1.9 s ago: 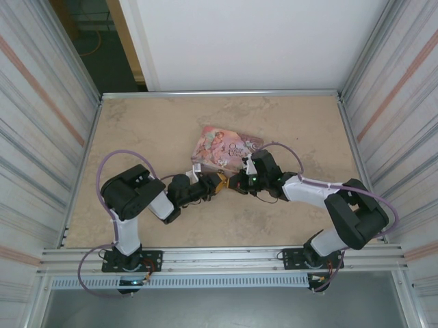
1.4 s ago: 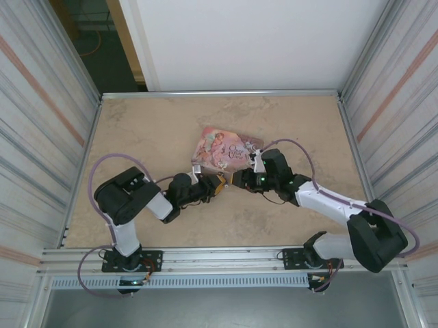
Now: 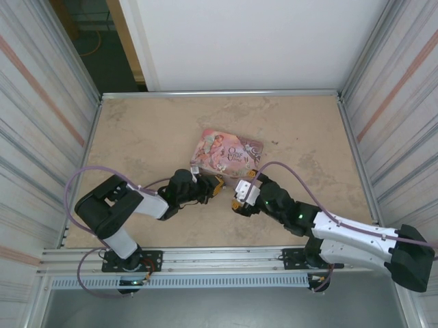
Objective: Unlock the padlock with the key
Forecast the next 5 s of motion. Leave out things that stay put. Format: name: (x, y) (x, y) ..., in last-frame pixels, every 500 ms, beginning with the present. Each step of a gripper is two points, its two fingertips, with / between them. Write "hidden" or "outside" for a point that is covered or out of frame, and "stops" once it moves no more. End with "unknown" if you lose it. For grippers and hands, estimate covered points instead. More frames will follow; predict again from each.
robot's right gripper: (234, 199)/(247, 175) (231, 200)/(238, 181) (228, 198)/(231, 185) (226, 193)/(228, 185) (224, 191)/(226, 185) (224, 188)/(225, 186) (224, 187)/(224, 186) (224, 187)/(225, 187) (225, 185)/(225, 185) (226, 185)/(226, 185) (232, 183)/(232, 183)

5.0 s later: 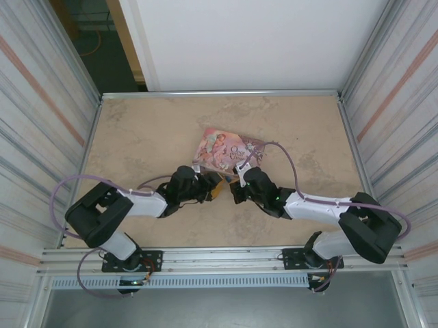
small blue padlock: (227, 178) (233, 178) (238, 178) (241, 178) (235, 178) stops
robot's left gripper: (221, 188)/(224, 181) (208, 178)/(215, 170) (191, 172)/(203, 167) (183, 169)/(196, 164) (178, 164)/(192, 160) (170, 159)/(185, 153) (166, 157)/(185, 151) (174, 149)/(192, 144) (190, 150)/(205, 145) (202, 154)/(214, 150) (200, 159)/(212, 156)
robot's right gripper: (231, 183)/(232, 183) (241, 185)/(242, 185) (246, 184)/(246, 184) (246, 182)/(246, 182) (246, 182)/(249, 184) (248, 185)/(253, 188) (248, 179)/(263, 185) (248, 179)/(264, 185) (248, 179)/(264, 186) (248, 180)/(264, 186) (245, 172)/(261, 178)

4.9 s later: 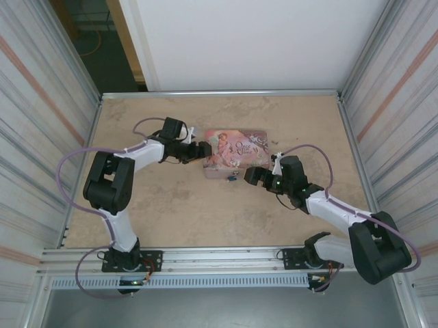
pink illustrated tin box: (236, 154) (231, 155) (225, 157) stops
robot's left gripper: (200, 158)/(212, 155) (197, 164)/(209, 160) (193, 170)/(206, 167) (189, 174)/(202, 170) (186, 171)/(200, 167) (180, 166)/(195, 163) (185, 163)/(197, 162) (200, 161)/(210, 160) (206, 164)/(216, 163) stops
robot's right gripper: (245, 174)/(261, 179) (245, 168)/(261, 172) (240, 162)/(256, 165) (239, 160)/(255, 162) (247, 160)/(263, 161) (251, 166)/(268, 166) (251, 172)/(265, 169) (249, 175)/(262, 172) (246, 178)/(258, 174) (242, 182)/(254, 178) (237, 182)/(248, 177)

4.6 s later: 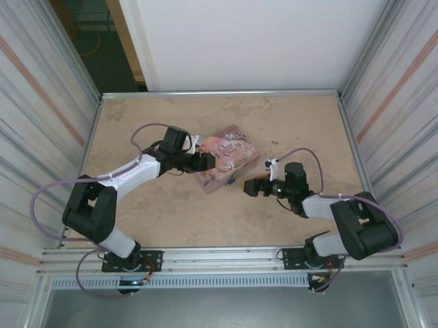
robot's right gripper: (241, 182)/(253, 178) (236, 182)/(247, 177) (232, 181)/(242, 176) (230, 181)/(238, 175) (229, 180)/(236, 175) (230, 179)/(235, 176) (232, 180)/(235, 179) (234, 180)/(235, 180) (238, 176)/(238, 176) (238, 173)/(238, 173) (236, 169)/(236, 169)

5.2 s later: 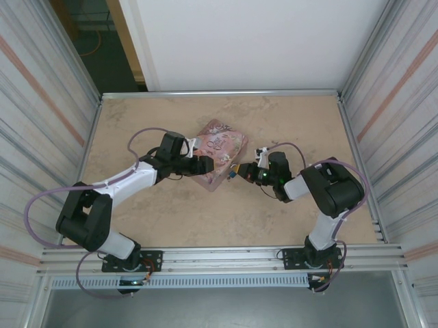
pink illustrated tin box: (214, 154) (210, 156) (205, 157) stops
small blue padlock: (233, 173) (236, 171) (238, 168) (240, 171) (239, 181) (246, 190) (252, 201) (252, 207) (250, 211) (248, 214) (248, 215)
small silver key: (229, 178) (232, 176) (235, 174) (237, 177) (238, 188) (245, 197) (252, 209) (252, 215) (251, 219) stops
robot's left gripper: (205, 169)/(215, 167) (198, 170)/(208, 168) (190, 169)/(199, 165) (179, 159)/(190, 155) (164, 155)/(178, 155) (145, 163)/(166, 164) (139, 167)/(163, 173) (147, 173)/(168, 180) (144, 172)/(165, 177) stops
robot's right gripper: (235, 168)/(235, 168) (235, 161)/(235, 161) (239, 160)/(239, 160) (243, 166)/(243, 166) (241, 176)/(241, 176) (246, 186)/(246, 186) (252, 197)/(252, 197) (252, 205)/(252, 205) (249, 209)/(249, 209) (246, 209)/(248, 209) (245, 207)/(250, 206)

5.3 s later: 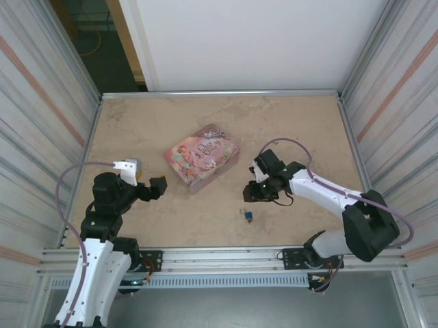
robot's left gripper: (143, 172)/(165, 176) (143, 172)/(165, 176) (143, 172)/(165, 176) (143, 172)/(165, 176) (140, 174)/(162, 176) (124, 175)/(149, 172) (119, 174)/(144, 169) (118, 176)/(143, 171) (125, 162)/(149, 160) (133, 157)/(156, 158) (134, 151)/(157, 152)
robot's right gripper: (246, 198)/(253, 198) (255, 177)/(268, 176) (273, 169)/(294, 170) (289, 159)/(313, 161) (295, 161)/(319, 164) (293, 155)/(315, 157) (292, 148)/(314, 150) stops

